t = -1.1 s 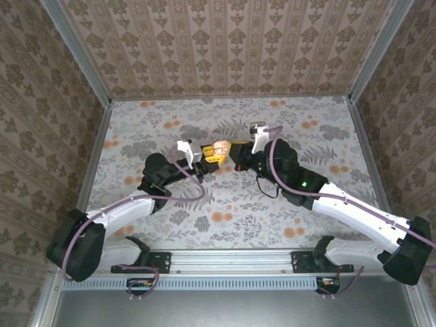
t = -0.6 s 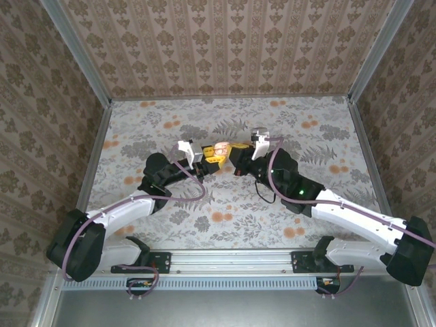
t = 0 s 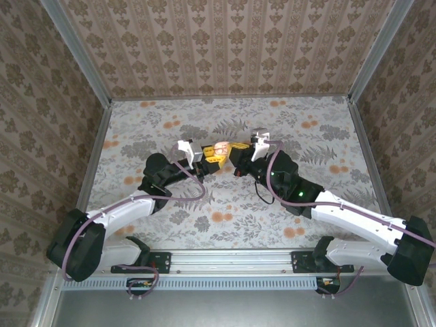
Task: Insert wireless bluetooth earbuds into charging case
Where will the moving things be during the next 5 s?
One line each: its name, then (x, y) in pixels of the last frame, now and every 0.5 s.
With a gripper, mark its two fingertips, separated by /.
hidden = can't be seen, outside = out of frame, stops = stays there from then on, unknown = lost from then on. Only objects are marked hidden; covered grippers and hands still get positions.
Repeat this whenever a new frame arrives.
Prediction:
robot's right gripper: (231, 144)/(232, 144) (232, 143)/(233, 143) (230, 147)/(232, 146) (223, 152)/(233, 148) (235, 140)/(241, 138) (231, 147)/(233, 147) (221, 153)/(223, 152) (238, 140)/(241, 140) (228, 148)/(230, 148) (225, 148)/(226, 148) (224, 150)/(226, 150)

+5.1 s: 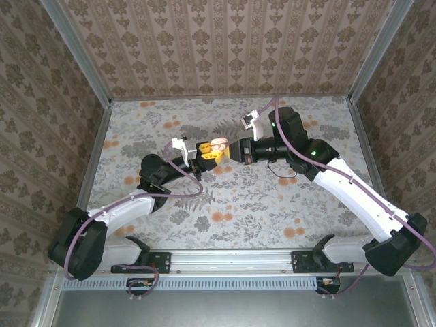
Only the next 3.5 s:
pink earbud charging case: (219, 145) (223, 150) (223, 150) (224, 161) (225, 171) stops
robot's left gripper: (221, 147)/(222, 151) (224, 152)/(225, 156) (228, 154)/(228, 157) (226, 155)/(227, 156) (219, 168)/(231, 170) (156, 140)/(179, 143) (134, 170)/(158, 170) (134, 153)/(157, 153)
robot's right gripper: (225, 151)/(227, 150) (228, 135)/(231, 135) (228, 147)/(231, 146) (261, 152)/(280, 151) (296, 151)/(322, 156) (304, 157)/(329, 161) (298, 153)/(322, 155) (296, 150)/(320, 152)

